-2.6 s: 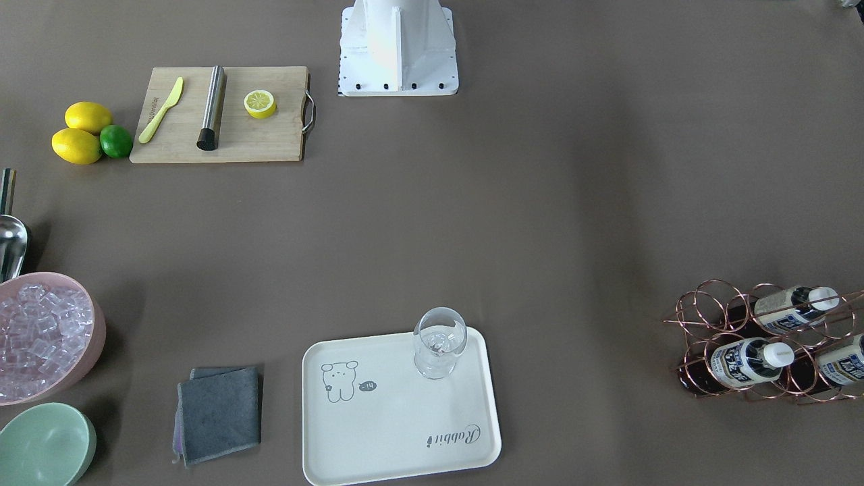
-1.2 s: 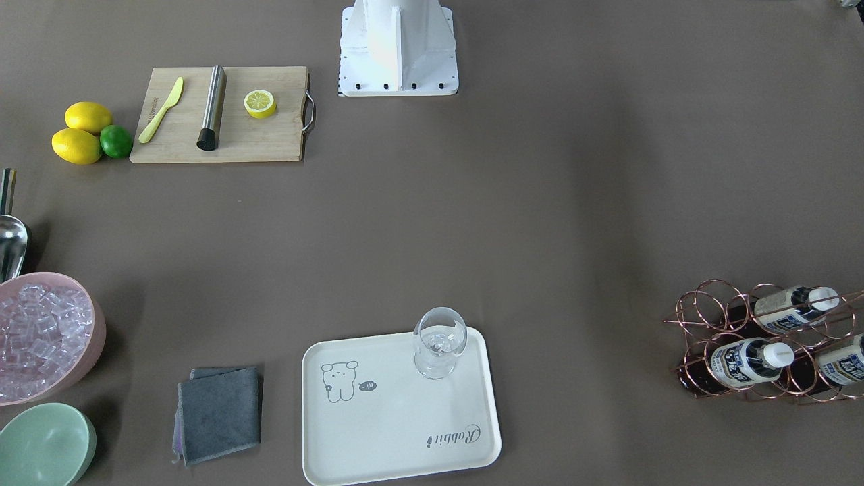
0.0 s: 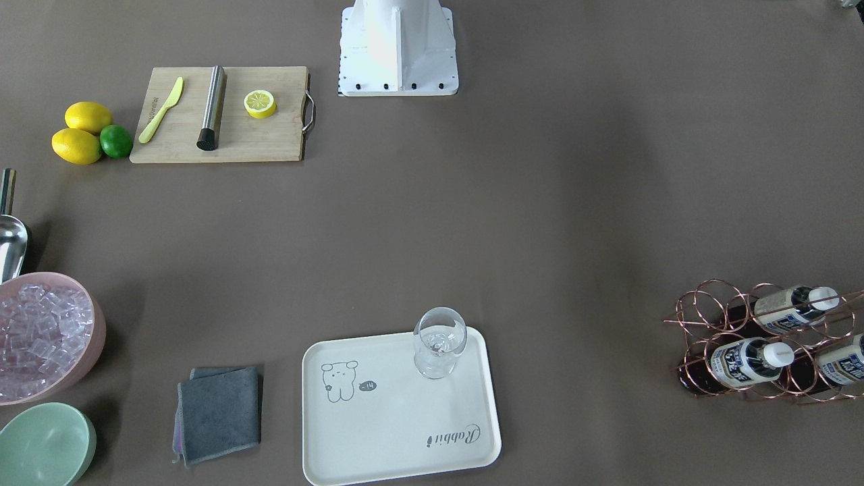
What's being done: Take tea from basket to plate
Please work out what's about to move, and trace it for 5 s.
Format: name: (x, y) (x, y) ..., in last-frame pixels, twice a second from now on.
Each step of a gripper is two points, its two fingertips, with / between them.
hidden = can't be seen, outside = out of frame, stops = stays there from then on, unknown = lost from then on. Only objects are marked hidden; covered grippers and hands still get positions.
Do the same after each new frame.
robot's right gripper: outside outside (50, 244)/outside (104, 228)/(40, 259) (134, 214)/(76, 247) (135, 214)/(77, 247) (133, 213)/(75, 246) (128, 215)/(70, 247) stops

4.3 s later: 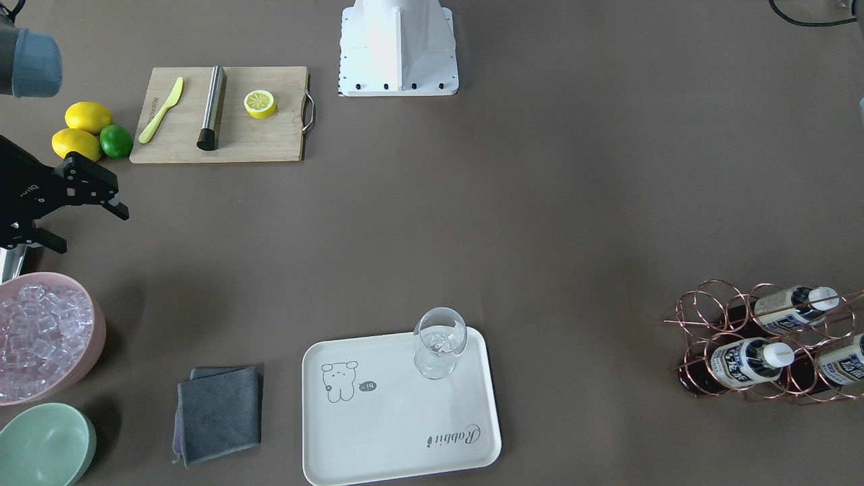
copper wire basket: (779, 340) (779, 340) (778, 316) (720, 261) (648, 208) (566, 186) (487, 165) (460, 169) (433, 172) (422, 167) (412, 160)
tea bottle with white cap: (736, 364) (736, 364) (739, 346) (682, 294) (610, 243) (523, 219) (440, 196) (413, 200) (386, 203) (374, 196) (363, 188)
tea bottle with white cap: (782, 312) (782, 312) (785, 289) (725, 230) (651, 175) (569, 155) (491, 137) (461, 142) (432, 147) (420, 141) (410, 135)
tea bottle with white cap: (840, 364) (840, 364) (844, 346) (792, 283) (723, 224) (635, 204) (550, 185) (521, 188) (491, 190) (479, 184) (468, 176)
robot's left gripper: outside outside outside (863, 188)/outside (717, 134)/(727, 149) (584, 102)/(591, 116) (501, 88)/(507, 103) (462, 96)/(467, 110) (440, 94)/(446, 107) (418, 83)/(423, 96) (412, 75)/(417, 88)

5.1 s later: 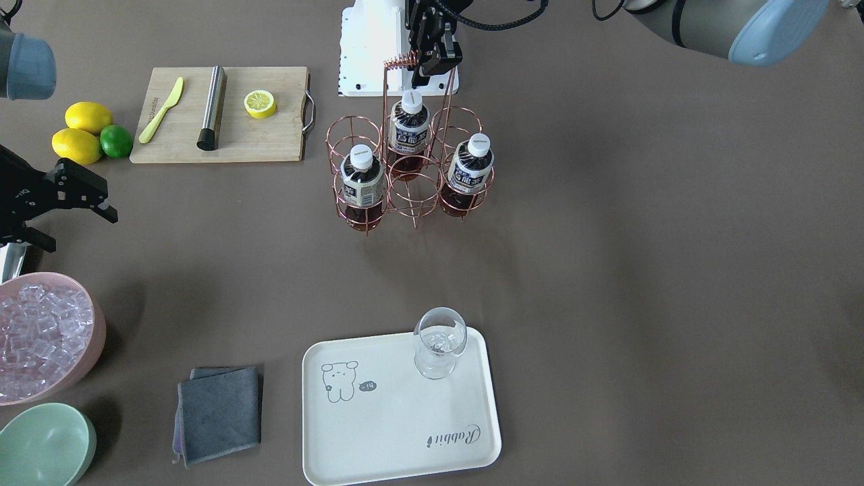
tea bottle with white cap: (408, 134) (404, 135) (400, 137) (398, 138) stops
tea bottle with white cap: (466, 174) (461, 176) (456, 179) (453, 180) (451, 183) (448, 189) stops
robot's left gripper: (413, 73)/(418, 86) (420, 78)/(425, 91) (412, 89)/(417, 101) (399, 96)/(402, 108) (394, 97)/(398, 109) stops
robot's right gripper: (114, 219)/(57, 246) (114, 220)/(57, 247) (110, 227)/(47, 252) (136, 211)/(69, 243) (195, 189)/(133, 229) (241, 167)/(188, 218) (314, 146)/(277, 197) (327, 137)/(297, 186) (342, 136)/(316, 183) (348, 143)/(323, 188) (351, 151)/(333, 186)

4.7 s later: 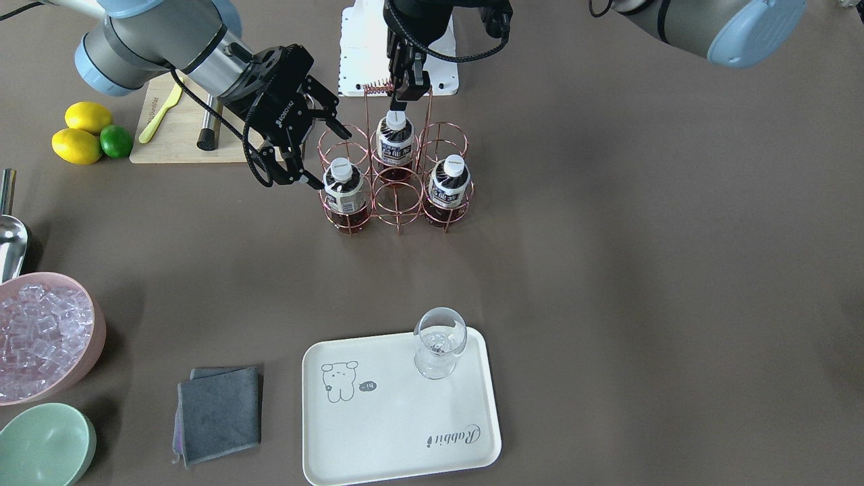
copper wire basket: (396, 169) (395, 167) (394, 165) (393, 163) (392, 163) (392, 162) (388, 165) (383, 171) (380, 175) (390, 177) (441, 195)
tea bottle with white cap: (346, 192) (345, 190) (344, 188) (343, 186) (339, 173) (336, 160) (323, 166) (304, 183) (289, 210) (292, 279) (308, 321)
tea bottle with white cap: (394, 144) (394, 144) (393, 143) (393, 142) (393, 141) (393, 139) (388, 143) (381, 149) (377, 154) (392, 154) (443, 171)
tea bottle with white cap: (447, 188) (446, 187) (445, 187) (444, 186) (444, 186) (443, 185) (440, 187) (435, 191) (432, 195) (447, 202) (499, 222)
robot's left gripper: (393, 100)/(396, 112) (393, 100)/(396, 112) (391, 98)/(394, 110) (390, 99)/(393, 111) (390, 99)/(393, 111) (390, 99)/(393, 111) (389, 99)/(392, 111) (389, 100)/(392, 111) (388, 99)/(391, 110) (403, 106)/(407, 117) (443, 122)/(448, 134)
robot's right gripper: (350, 145)/(327, 189) (351, 153)/(335, 184) (351, 156)/(337, 182) (346, 157)/(338, 173) (348, 141)/(341, 157) (345, 124)/(338, 141) (323, 120)/(314, 139) (291, 134)/(278, 154) (275, 158)/(260, 179) (284, 244)/(266, 267) (291, 337)/(271, 362)

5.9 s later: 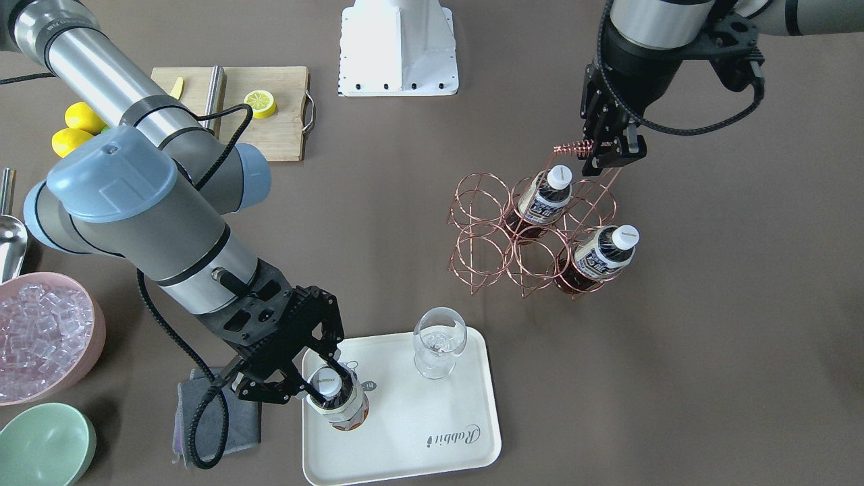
copper wire basket: (537, 229) (571, 234) (611, 248) (652, 263) (690, 273) (728, 283) (763, 293) (771, 313) (781, 330) (787, 339) (781, 343)
tea bottle with white cap: (539, 203) (572, 206) (615, 221) (658, 237) (696, 248) (732, 258) (766, 268) (779, 287) (792, 301) (797, 308) (785, 309)
tea bottle with white cap: (597, 259) (628, 268) (668, 285) (710, 303) (748, 314) (785, 323) (820, 332) (831, 352) (841, 366) stops
robot's left gripper: (577, 160)/(582, 173) (648, 174)/(652, 188) (697, 188)/(700, 203) (749, 203)/(751, 218) (784, 208)/(785, 223) (823, 218)/(825, 233) outside outside outside outside outside
robot's right gripper: (336, 376)/(318, 398) (354, 366)/(337, 387) (353, 364)/(336, 383) (351, 362)/(335, 382) (350, 361)/(333, 381) (355, 344)/(317, 389) (351, 327)/(304, 382) (280, 285)/(223, 341) (109, 223)/(35, 276) outside outside

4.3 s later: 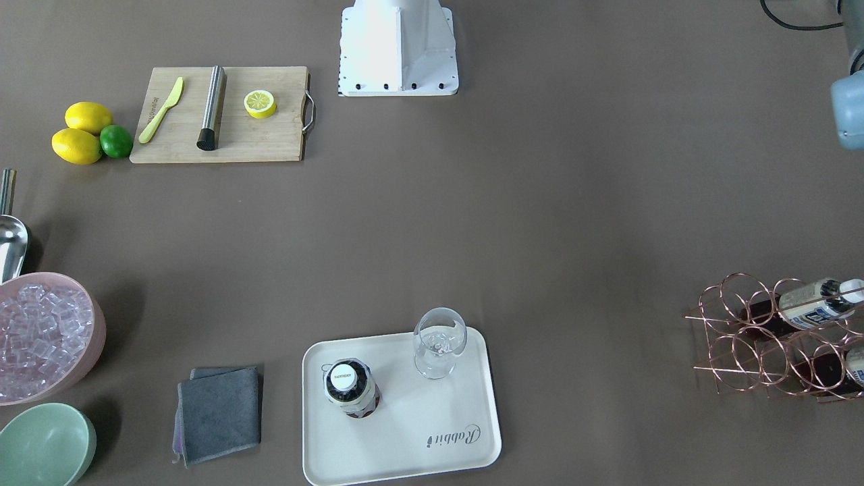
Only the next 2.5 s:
tea bottle with white cap: (802, 308) (789, 308) (777, 309) stops
robot's right gripper: (1, 201)/outside outside outside stops

